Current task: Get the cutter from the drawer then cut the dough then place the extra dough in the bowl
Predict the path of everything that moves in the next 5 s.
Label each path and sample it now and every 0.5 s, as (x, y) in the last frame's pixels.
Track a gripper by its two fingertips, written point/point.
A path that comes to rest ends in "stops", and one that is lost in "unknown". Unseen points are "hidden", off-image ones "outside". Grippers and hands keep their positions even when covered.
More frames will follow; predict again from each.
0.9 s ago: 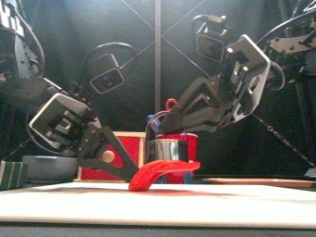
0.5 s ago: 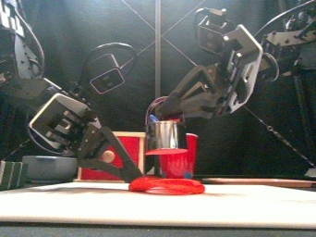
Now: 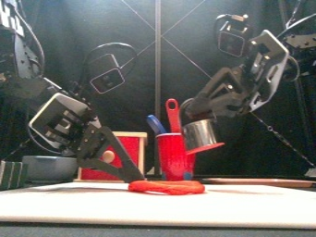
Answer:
metal dough cutter: (200, 129) (226, 167) stops
red dough ring: (166, 188) (166, 188) (166, 188) (166, 188) (166, 188) (166, 188) (166, 181) (143, 152) (96, 108) (67, 113) (55, 137)
red dough disc: (205, 148) (227, 189) stops
left gripper: (139, 184)/(145, 181) (146, 164)/(149, 159) (154, 165)/(158, 160) (169, 168)/(174, 164) (169, 186)/(176, 183) (172, 187)/(178, 185) (173, 175)/(178, 172) (147, 133)/(151, 130) (97, 89)/(101, 86) (70, 98)/(73, 95) (59, 120)/(62, 118)
right gripper: (187, 116)/(184, 112) (208, 147)/(204, 143) (207, 136)/(202, 130) (210, 138)/(206, 133) (215, 142)/(211, 137) (217, 143)/(212, 138) (217, 145)/(213, 140) (216, 146)/(212, 142) (213, 148)/(208, 143) (209, 147)/(205, 143) (207, 145)/(203, 141)

